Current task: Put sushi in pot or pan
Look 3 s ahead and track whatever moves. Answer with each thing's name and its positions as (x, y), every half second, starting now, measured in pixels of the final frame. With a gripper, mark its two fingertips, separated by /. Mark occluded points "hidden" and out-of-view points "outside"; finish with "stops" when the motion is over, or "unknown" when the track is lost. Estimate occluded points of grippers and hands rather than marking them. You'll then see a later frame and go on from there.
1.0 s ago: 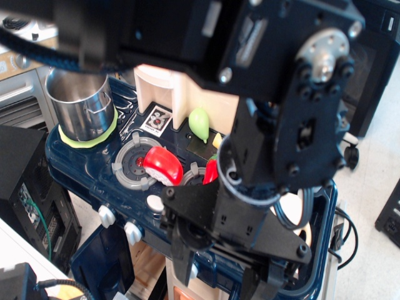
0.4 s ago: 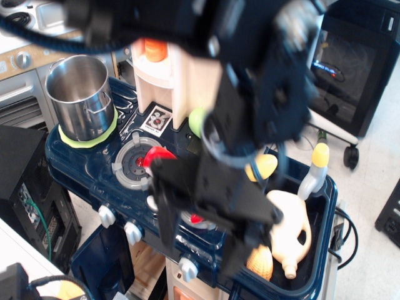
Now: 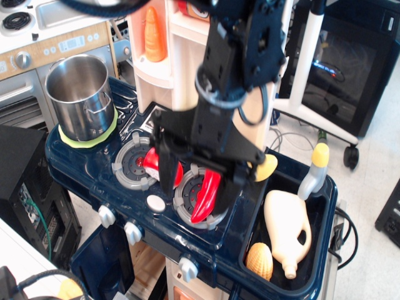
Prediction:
red and white sushi: (163, 167) (163, 167) (163, 167) (163, 167) (157, 166) (104, 100) (70, 58)
black robot gripper: (167, 193)/(219, 212) (162, 155)/(203, 146) (156, 169)/(178, 141) (153, 182)/(171, 152) (141, 182)/(156, 154) (87, 112)/(108, 91) (53, 67)/(79, 52)

